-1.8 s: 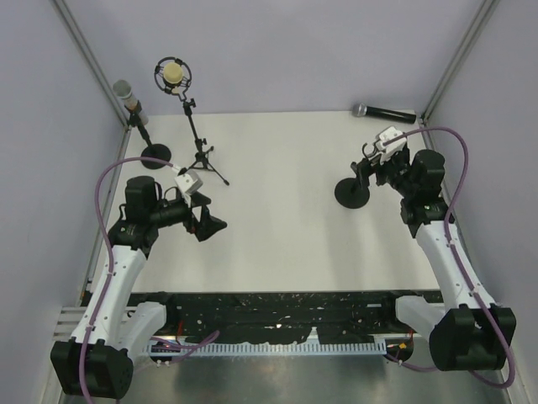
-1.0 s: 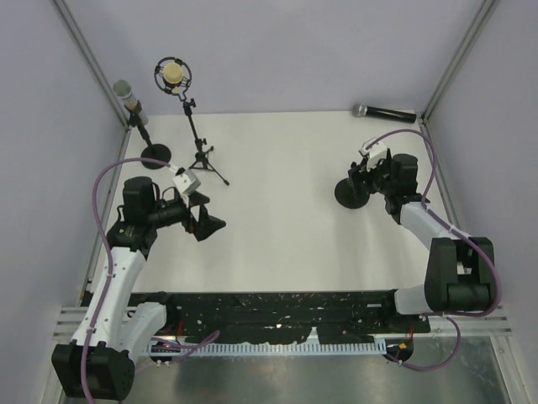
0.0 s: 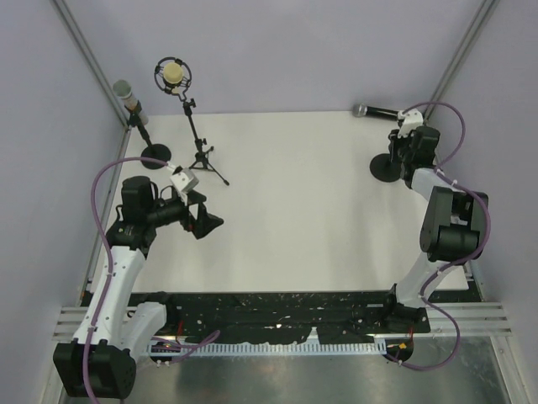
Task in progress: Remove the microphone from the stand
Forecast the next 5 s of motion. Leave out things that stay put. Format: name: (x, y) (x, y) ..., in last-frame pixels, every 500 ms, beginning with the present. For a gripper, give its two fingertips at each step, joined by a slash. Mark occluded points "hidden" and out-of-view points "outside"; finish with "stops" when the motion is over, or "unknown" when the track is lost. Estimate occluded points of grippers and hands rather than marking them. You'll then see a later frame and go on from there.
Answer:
black round-base stand with ring clip: (393, 151) (413, 142) stops
black tripod stand with shock mount: (192, 123) (192, 123) (192, 123) (192, 123) (192, 123) (192, 123) (192, 123) (192, 123) (192, 123) (193, 123) (210, 136)
cream yellow microphone: (175, 77) (175, 77) (175, 77) (175, 77) (175, 77) (175, 77) (175, 77) (175, 77) (175, 77) (177, 77) (196, 88)
robot's left gripper: (207, 198)/(223, 219) (204, 197)/(222, 217) (202, 196)/(220, 217) (201, 195)/(220, 216) (200, 194)/(219, 217) (193, 191)/(215, 212) (172, 176)/(199, 189) (181, 144)/(205, 152) (190, 124)/(210, 132) (199, 125)/(204, 127) (211, 130)/(212, 131)
robot's right gripper: (392, 147)/(398, 146) (413, 138)/(419, 138) (398, 144)/(426, 143) (415, 151)/(450, 147) (380, 185)/(410, 170) (337, 192)/(360, 173) (333, 187)/(356, 168) (328, 189)/(350, 171) stops

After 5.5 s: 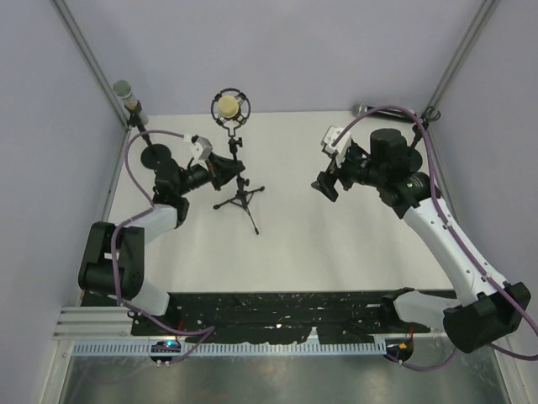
black tripod stand with shock mount: (237, 162) (261, 189) (265, 199) (266, 200) (264, 197) (266, 197) (267, 198) (269, 199) (271, 199) (272, 196) (272, 190)
cream yellow microphone: (229, 108) (262, 136) (269, 152) (270, 154) (266, 149) (268, 150) (270, 150) (271, 150) (271, 151) (273, 150) (280, 151)
robot's left gripper: (244, 164)/(244, 165) (267, 194)/(267, 196) (269, 200)/(271, 212) (266, 198)/(268, 225) (270, 189)/(271, 211) (271, 195)/(272, 203) (272, 193)/(273, 199) (273, 192)/(274, 198) (275, 191)/(276, 196) (276, 187)/(277, 191) (276, 186)/(277, 189)
robot's right gripper: (312, 185)/(327, 157) (292, 172)/(302, 134) (289, 186)/(292, 144) (285, 191)/(284, 149) (266, 179)/(265, 139) (260, 171)/(264, 134) (260, 166)/(264, 137) (263, 161)/(266, 138) (263, 164)/(265, 140) (261, 162)/(262, 135) (274, 167)/(274, 137)

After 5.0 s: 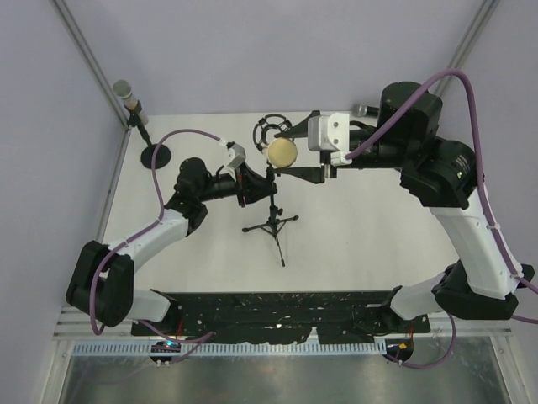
cream yellow microphone: (280, 151) (335, 149) hidden hidden hidden (367, 127) (369, 129) (370, 121) stops
robot's left gripper: (276, 186)/(277, 189) (274, 187)/(277, 193) (266, 180)/(274, 205) (242, 175)/(253, 203) (225, 180)/(239, 206) (223, 181)/(238, 206) (223, 182)/(238, 206) (227, 187)/(240, 212) (254, 194)/(260, 222) (272, 184)/(275, 207) (279, 193)/(279, 210)
robot's right gripper: (274, 167)/(274, 137) (324, 156)/(334, 126) (330, 147)/(342, 126) (342, 129)/(353, 114) (340, 124)/(348, 110) (344, 133)/(351, 120) (341, 140)/(351, 117) (333, 126)/(350, 97) (316, 204)/(324, 175) (289, 217)/(293, 206) (281, 220)/(284, 216)

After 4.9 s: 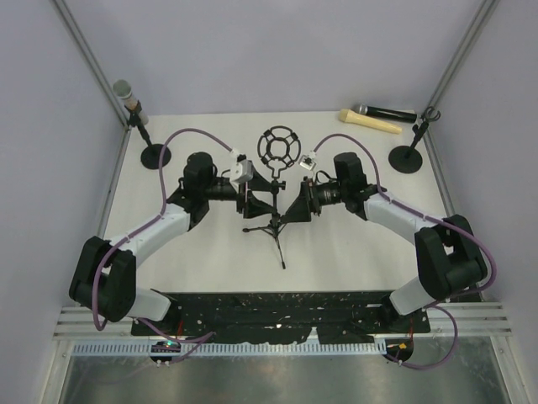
robot's left gripper: (278, 191)/(278, 210) (282, 199)/(281, 209) (282, 200)/(282, 203) (283, 194)/(283, 197) (284, 194)/(285, 197) (284, 195)/(285, 198) stops
robot's right gripper: (282, 220)/(286, 214) (280, 222)/(282, 219) (280, 221)/(281, 219) (284, 214)/(287, 209) (290, 221)/(301, 199) (283, 222)/(286, 219) (281, 217)/(282, 217) (281, 215)/(283, 213) (285, 217)/(288, 210) (288, 215)/(296, 195) (285, 224)/(289, 218)

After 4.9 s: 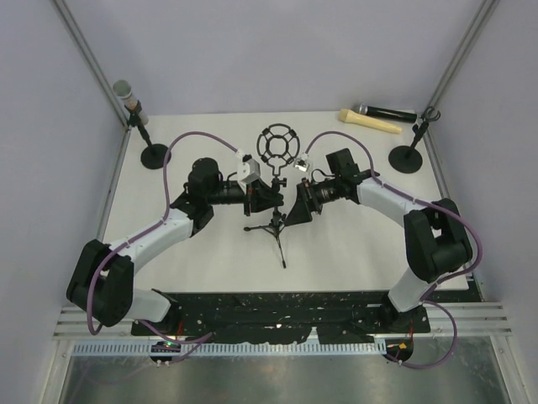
black tripod stand with shock mount: (275, 194) (275, 194) (274, 194) (274, 194) (275, 197) (276, 207) (277, 211) (275, 210) (295, 197) (334, 176) (371, 155)
robot's left gripper: (283, 199)/(284, 202) (283, 199)/(284, 202) (283, 199)/(284, 202) (284, 198)/(284, 201) (284, 201)/(285, 204) (283, 202)/(285, 227) (269, 206)/(271, 235) (233, 197)/(241, 225) (220, 198)/(231, 225) (215, 195)/(229, 221) (201, 181)/(220, 202)
robot's right gripper: (285, 224)/(290, 216) (283, 220)/(285, 219) (282, 218)/(283, 218) (286, 216)/(288, 212) (295, 222)/(304, 197) (290, 203)/(299, 179) (290, 221)/(299, 197) (276, 226)/(286, 201) (277, 209)/(280, 203) (326, 176)/(332, 172) (361, 158)/(367, 155)

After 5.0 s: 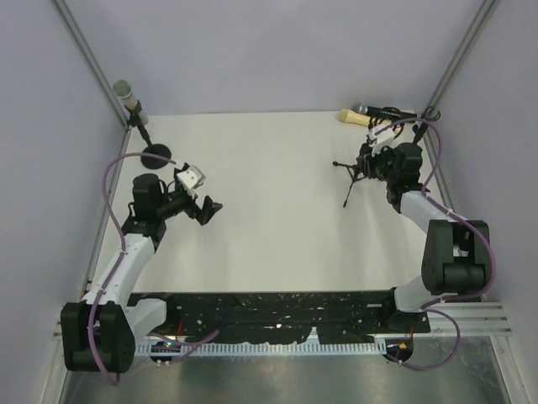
black tripod stand with shock mount: (370, 157) (373, 146) stops
glittery microphone with silver head: (130, 102) (130, 102) (130, 102) (130, 102) (130, 102) (130, 102) (134, 100) (141, 99) (173, 110) (239, 152) (270, 185)
black round-base microphone stand: (149, 140) (149, 140) (149, 140) (149, 140) (149, 140) (149, 140) (151, 138) (155, 137) (184, 150) (232, 193) (252, 221)
robot's left gripper: (203, 183)/(222, 204) (169, 172)/(195, 185) (142, 165)/(170, 166) (131, 138)/(159, 135) (134, 137)/(161, 132) (130, 120)/(156, 115) (131, 107)/(148, 104) (136, 104)/(147, 103) (167, 114)/(175, 115) (241, 152)/(244, 158) (264, 186)/(264, 195)
robot's right gripper: (359, 159)/(365, 156) (359, 157)/(382, 148) (356, 168)/(381, 157) (356, 175)/(381, 160) (356, 172)/(381, 159) (357, 168)/(383, 155) (359, 167)/(385, 155) (361, 167)/(387, 154) (358, 168)/(384, 154) (329, 169)/(348, 145) (296, 179)/(307, 152)

